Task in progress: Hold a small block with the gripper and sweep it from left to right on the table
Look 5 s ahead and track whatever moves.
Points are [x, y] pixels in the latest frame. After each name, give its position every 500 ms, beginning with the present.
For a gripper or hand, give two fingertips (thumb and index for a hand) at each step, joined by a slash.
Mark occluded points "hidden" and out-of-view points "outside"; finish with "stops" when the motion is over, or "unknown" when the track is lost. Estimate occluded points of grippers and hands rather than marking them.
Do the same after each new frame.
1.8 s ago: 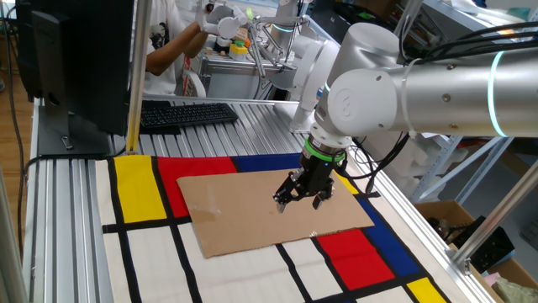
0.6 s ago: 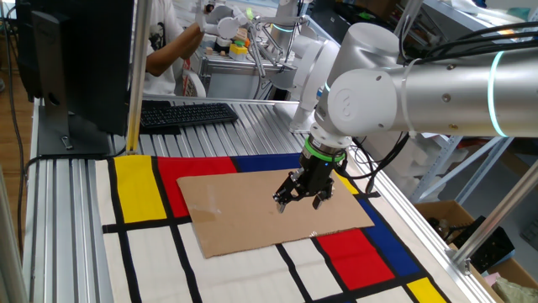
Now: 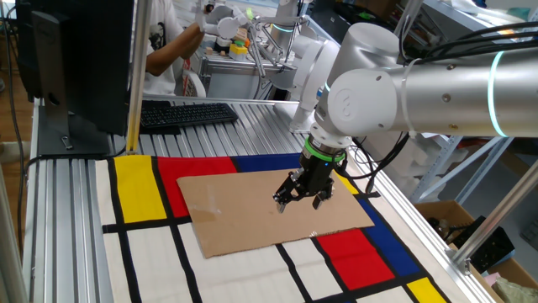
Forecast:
hand on the left: [210, 19]/[207, 8] [210, 19]/[207, 8] [210, 19]/[207, 8] [210, 19]/[207, 8] [210, 19]/[207, 8] [211, 19]/[208, 9] [214, 19]/[212, 10] [219, 19]/[217, 10] [226, 19]/[223, 11] [231, 19]/[228, 11] [233, 21]/[231, 12]
gripper: [280, 211]/[313, 208] [280, 211]/[313, 208] [282, 212]/[312, 209] [287, 214]/[304, 212] [295, 214]/[296, 214] [295, 214]/[295, 214] [297, 211]/[297, 211] [310, 202]/[310, 202] [324, 193]/[324, 193] [335, 184]/[335, 184] [338, 180]/[338, 180]

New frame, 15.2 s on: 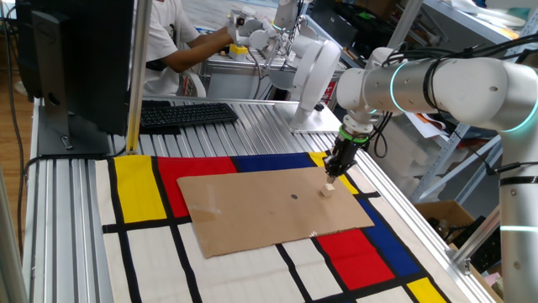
gripper: [329, 183]/[329, 183] [327, 183]/[330, 182] [324, 183]/[333, 182] [323, 183]/[332, 182] [323, 184]/[332, 183] [321, 185]/[330, 184] [321, 186]/[330, 185] [322, 188]/[331, 187] stops

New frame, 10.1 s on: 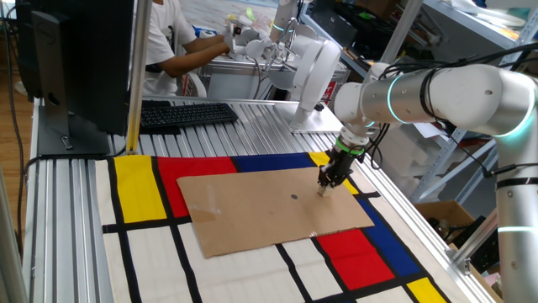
small wooden block: [326, 190] [324, 189] [323, 189] [323, 189] [322, 189] [320, 189] [318, 191] [316, 192] [314, 193] [312, 194] [308, 194]
hand on the left: [236, 35]/[235, 28] [235, 35]/[234, 28] [234, 35]/[233, 27] [233, 35]/[232, 27] [233, 35]/[231, 27] [231, 35]/[230, 27] [230, 35]/[228, 27] [228, 35]/[226, 27] [226, 35]/[225, 27] [224, 35]/[222, 27] [221, 35]/[219, 27]
gripper: [320, 193]/[326, 192] [319, 192]/[325, 191] [318, 192]/[324, 191] [317, 192]/[323, 191] [316, 192]/[322, 191] [314, 192]/[320, 192] [313, 193]/[319, 193] [311, 194]/[317, 193] [309, 194]/[315, 194] [306, 195]/[313, 195] [303, 196]/[310, 195]

